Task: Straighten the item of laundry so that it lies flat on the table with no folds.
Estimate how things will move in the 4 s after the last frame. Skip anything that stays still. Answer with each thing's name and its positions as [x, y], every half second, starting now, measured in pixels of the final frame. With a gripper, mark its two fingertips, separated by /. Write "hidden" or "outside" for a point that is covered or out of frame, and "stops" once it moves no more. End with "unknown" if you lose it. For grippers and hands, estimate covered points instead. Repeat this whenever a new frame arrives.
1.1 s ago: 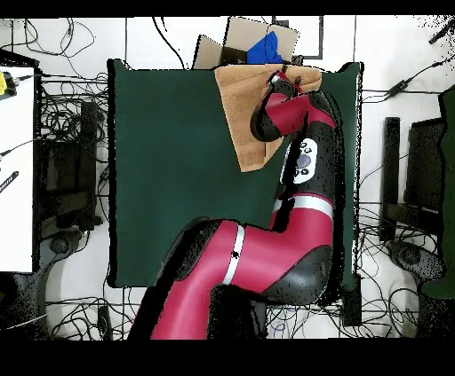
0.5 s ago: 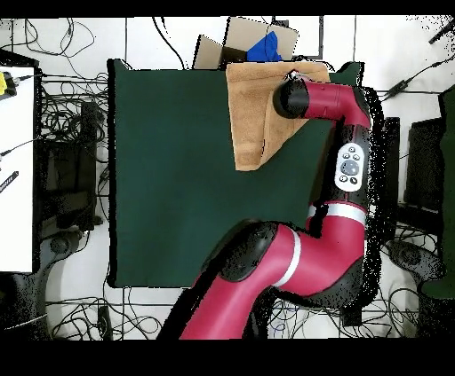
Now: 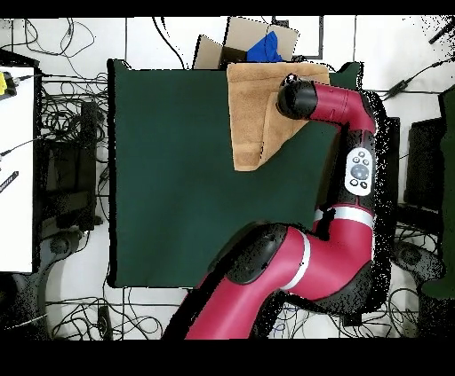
tan towel: [269, 106] [267, 107] [262, 110] [259, 113] [255, 114] [250, 118] [241, 124] [235, 129] [235, 129]
gripper: [296, 81]/[307, 88] [289, 85]/[299, 94] [283, 92]/[292, 101] [280, 95]/[289, 105] [277, 98]/[286, 107] [272, 104]/[281, 113] [263, 113]/[273, 122] [257, 119]/[266, 128] [258, 119]/[266, 128]

